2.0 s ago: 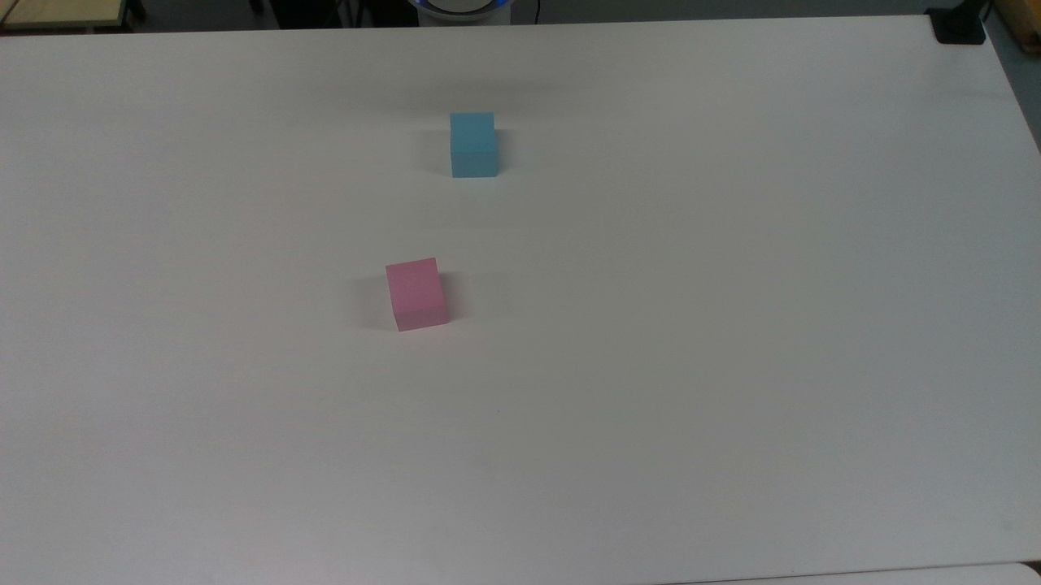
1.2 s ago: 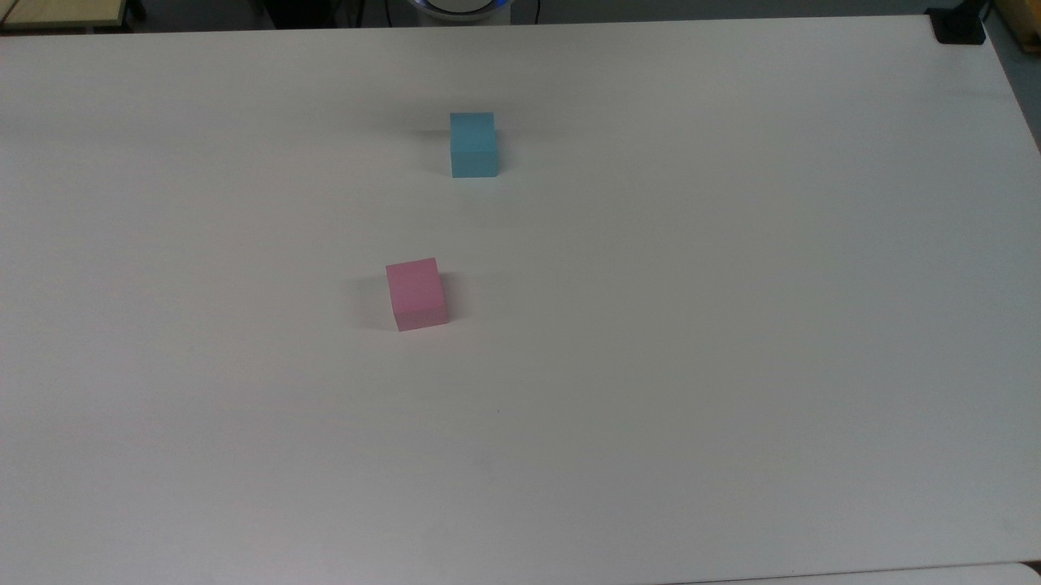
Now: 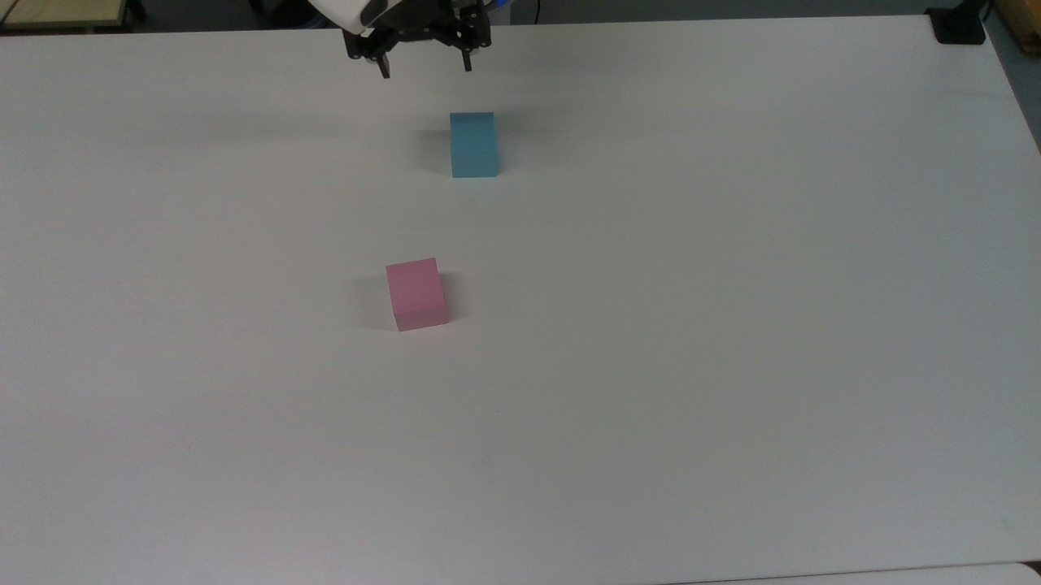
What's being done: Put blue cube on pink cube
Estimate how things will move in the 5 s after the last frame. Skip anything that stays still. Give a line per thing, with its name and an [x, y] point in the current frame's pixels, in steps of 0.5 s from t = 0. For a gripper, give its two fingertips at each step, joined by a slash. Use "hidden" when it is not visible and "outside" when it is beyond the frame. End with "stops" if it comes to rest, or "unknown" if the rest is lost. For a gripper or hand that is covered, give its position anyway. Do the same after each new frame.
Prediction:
blue cube: [473, 145] [473, 145] [473, 145] [473, 145] [478, 146] [435, 129] [379, 141] [393, 211] [407, 259] [413, 271] [418, 278]
robot gripper: [387, 78]/[468, 71] [421, 114]/[498, 110] [429, 136]/[502, 133] [434, 148]/[506, 144] [455, 150]/[501, 146] [411, 130]/[461, 130] [350, 140]/[408, 143] [365, 213]/[421, 214] [379, 261]/[434, 261] [385, 273]/[442, 273] [370, 270]/[455, 270]

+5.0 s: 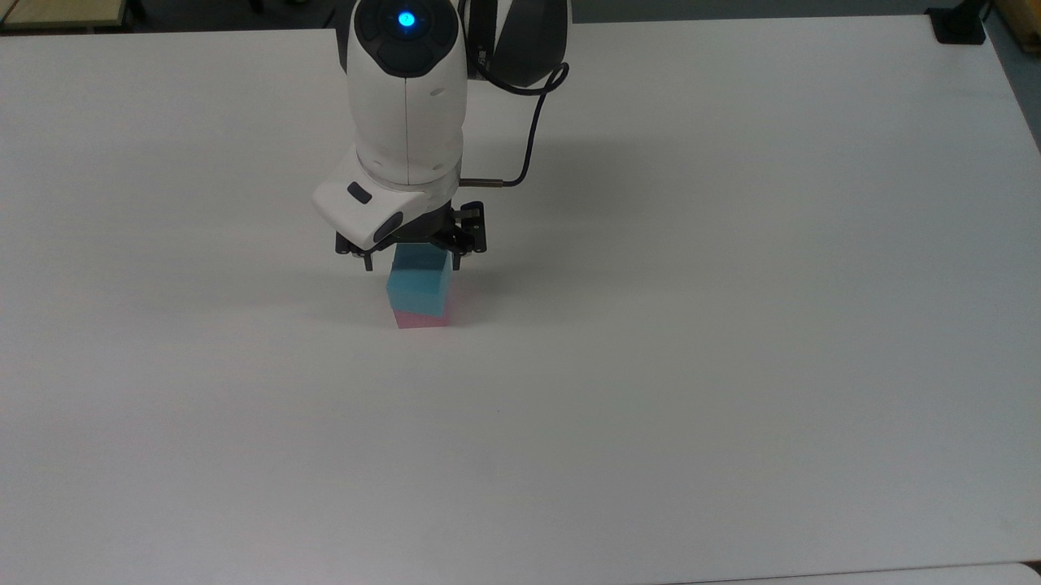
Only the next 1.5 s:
robot gripper: [369, 270]/[455, 270] [320, 192]/[416, 203] outside outside

